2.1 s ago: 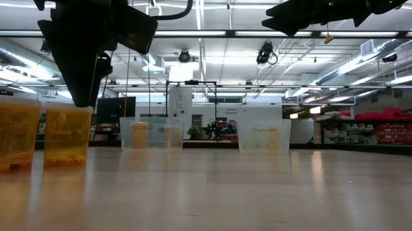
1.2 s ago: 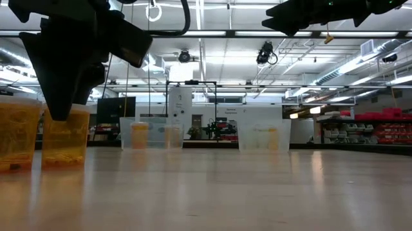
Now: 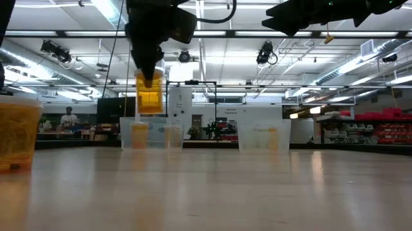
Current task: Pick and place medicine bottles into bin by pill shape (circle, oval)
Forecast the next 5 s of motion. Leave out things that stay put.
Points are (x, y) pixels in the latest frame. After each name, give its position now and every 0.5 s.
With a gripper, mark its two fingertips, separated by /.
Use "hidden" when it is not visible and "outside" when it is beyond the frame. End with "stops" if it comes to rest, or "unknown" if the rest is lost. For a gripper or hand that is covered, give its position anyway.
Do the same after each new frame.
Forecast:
amber pill bottle with white cap: (149, 92) (170, 91) (165, 98) (165, 114) (164, 125) (162, 133) stops
robot's left gripper: (147, 88)/(147, 80) (167, 87)/(172, 83) (162, 93)/(169, 92) (162, 108)/(169, 108) (160, 123)/(165, 124) (159, 123)/(166, 124) (159, 123)/(167, 124) (171, 104)/(179, 103) (163, 87)/(163, 83) (72, 93)/(60, 94) outside

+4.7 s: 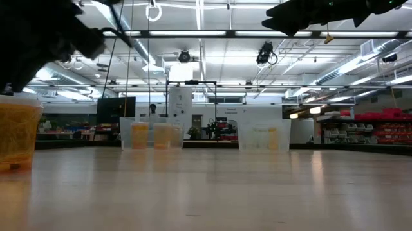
amber pill bottle with white cap: (10, 133) (10, 133) (10, 133) (10, 133) (24, 134) (92, 115) (136, 104) (147, 107) (158, 110) (156, 117) (151, 125)
robot's left gripper: (19, 91)/(1, 92) outside (1, 117)/outside (16, 119)/outside (31, 119)/(7, 115) (84, 103)/(69, 96) (147, 92)/(143, 89) (170, 87)/(172, 88) (158, 99)/(164, 102) (148, 110)/(156, 114) (142, 123)/(151, 126)

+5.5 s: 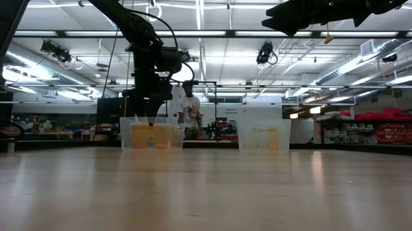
robot's left gripper: (143, 123)/(152, 126) (143, 123)/(152, 126) (160, 91)/(167, 92) (163, 56)/(167, 54) (144, 55)/(146, 53) (142, 65)/(143, 60) (127, 71)/(124, 66) (115, 59)/(111, 55) (104, 79)/(101, 77) (104, 82)/(100, 80) (104, 82)/(100, 80)
robot's right gripper: (266, 14)/(262, 24) (266, 14)/(262, 24) (269, 10)/(263, 21) outside/(282, 1) outside/(282, 4) outside/(277, 11) outside/(277, 9) outside/(278, 10) outside/(278, 11) (288, 33)/(279, 47) (300, 43)/(294, 59)

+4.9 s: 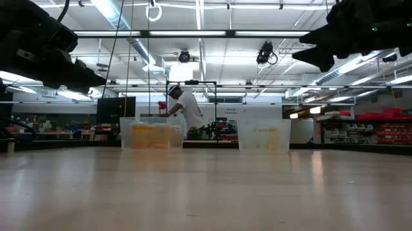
robot's right gripper: (297, 41)/(291, 56) (308, 53)/(301, 69) (318, 74)/(308, 89) (318, 78)/(310, 95) stops

